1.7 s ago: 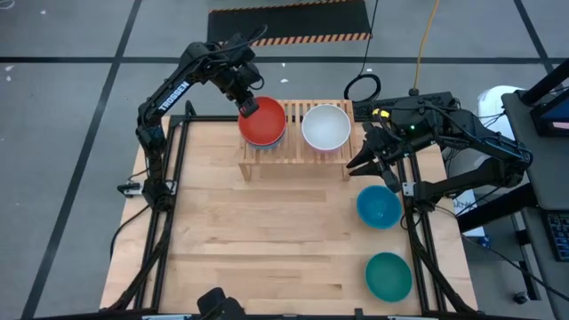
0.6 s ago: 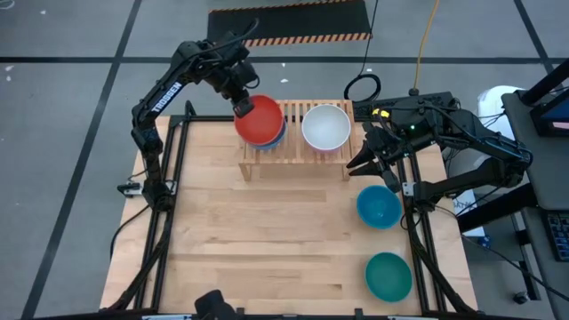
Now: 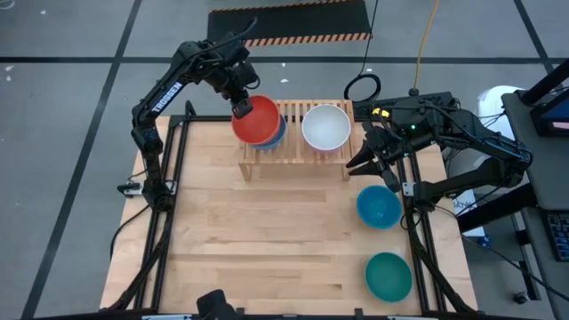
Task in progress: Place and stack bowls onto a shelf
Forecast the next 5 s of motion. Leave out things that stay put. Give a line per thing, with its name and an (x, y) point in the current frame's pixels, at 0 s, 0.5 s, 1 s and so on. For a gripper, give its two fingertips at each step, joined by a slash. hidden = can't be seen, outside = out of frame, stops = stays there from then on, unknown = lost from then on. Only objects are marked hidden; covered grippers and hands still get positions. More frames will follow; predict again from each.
robot's left gripper: (249, 103)/(249, 103) (251, 105)/(251, 105) (248, 109)/(249, 112) (249, 104)/(250, 107) (228, 104)/(228, 108) (215, 137)/(215, 141) (198, 157)/(197, 161) (188, 156)/(188, 160) stops
robot's right gripper: (349, 173)/(347, 167) (348, 173)/(346, 167) (347, 172)/(345, 166) (347, 172)/(345, 166) (352, 174)/(350, 168) (365, 188)/(363, 183) (368, 214)/(368, 210) (366, 222)/(367, 218) stops

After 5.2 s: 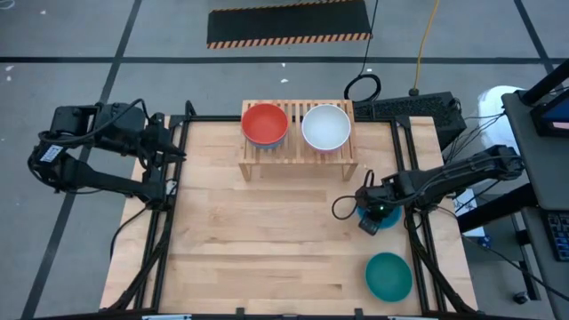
bright blue bowl: (379, 207) (380, 210) (378, 212) (377, 206) (367, 202) (356, 199) (346, 196) (340, 197) (339, 186) (342, 159) (347, 130)
robot's right gripper: (365, 223)/(368, 219) (363, 226)/(365, 222) (361, 227)/(363, 223) (360, 223)/(361, 220) (358, 221)/(358, 220) (347, 221)/(348, 221) (340, 215)/(340, 214) (342, 215)/(342, 214) (343, 208)/(343, 207) (347, 179)/(347, 179) (347, 154)/(347, 153)

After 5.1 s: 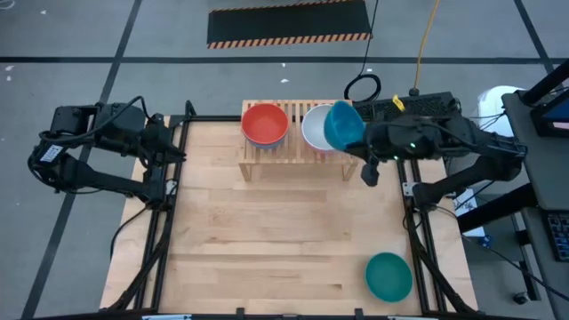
bright blue bowl: (344, 126) (333, 111) (327, 124) stops
robot's right gripper: (344, 151)/(344, 151) (330, 132)/(330, 132) (327, 136)/(327, 136) (325, 140)/(325, 138) (324, 144)/(326, 139) (324, 145)/(326, 138) (321, 147)/(323, 141) (321, 151)/(323, 144) (324, 147)/(326, 140) (325, 145)/(325, 144) (326, 145)/(326, 145)

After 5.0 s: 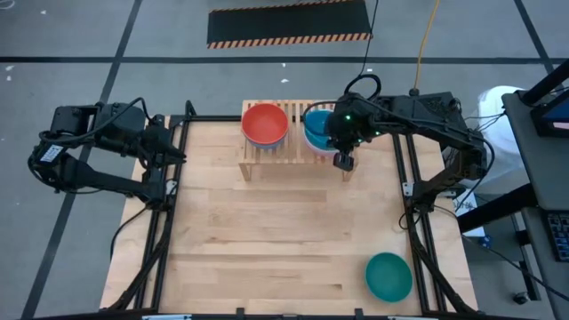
robot's left gripper: (187, 158)/(187, 162) (187, 158)/(187, 162) (187, 158)/(187, 162) (187, 158)/(187, 162) (187, 158)/(187, 162) (195, 160)/(195, 164) (239, 194)/(237, 199) (293, 218)/(292, 221) (315, 221)/(314, 224) (337, 221)/(334, 227) (344, 220)/(341, 225)
robot's right gripper: (326, 145)/(326, 145) (328, 145)/(328, 145) (327, 148)/(327, 148) (326, 151)/(327, 146) (336, 141)/(337, 135) (366, 140)/(367, 133) (368, 146)/(368, 139) (371, 144)/(372, 136) (374, 142)/(375, 135) stops

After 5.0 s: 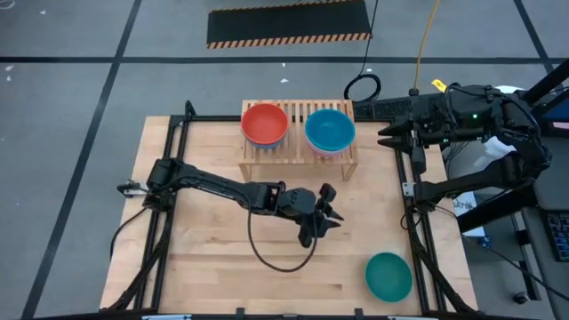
robot's left gripper: (344, 220)/(341, 225) (349, 227)/(346, 232) (352, 251)/(349, 255) (362, 268)/(357, 271) (366, 269)/(362, 272) (368, 251)/(364, 254) (365, 250)/(361, 253) (347, 244)/(342, 248) (306, 234)/(302, 238) (297, 220)/(293, 224) (274, 184)/(270, 190)
robot's right gripper: (377, 141)/(377, 134) (377, 140)/(377, 132) (377, 143)/(377, 136) (376, 146)/(375, 139) (376, 146)/(375, 139) (384, 166)/(386, 160) (391, 216)/(392, 211) (396, 239)/(397, 233) (399, 246)/(399, 241) (394, 246)/(395, 240) (392, 253)/(393, 246)

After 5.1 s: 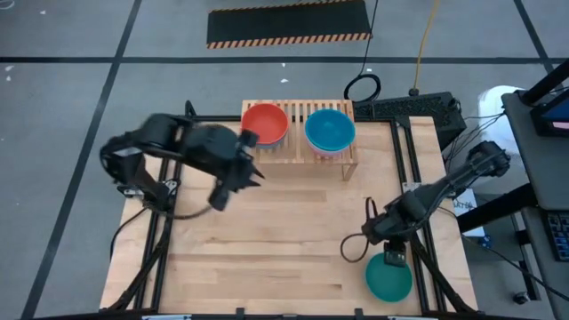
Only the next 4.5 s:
green bowl: (389, 277) (389, 277) (389, 277) (389, 278) (390, 278) (373, 263) (346, 237) (310, 199) (283, 159) (281, 146)
robot's left gripper: (265, 179)/(262, 185) (231, 160)/(229, 168) (227, 159)/(225, 167) (226, 159)/(224, 167) (226, 159)/(224, 167) (225, 158)/(222, 166) (217, 157)/(214, 164) (204, 146)/(202, 154) (200, 137)/(199, 145) (212, 145)/(211, 152)
robot's right gripper: (392, 255)/(393, 248) (385, 263)/(385, 258) (381, 259)/(380, 254) (384, 257)/(384, 253) (389, 263)/(389, 262) (373, 256)/(373, 256) (343, 213)/(343, 213) (309, 173)/(309, 173) (284, 134)/(284, 134) (285, 123)/(285, 123)

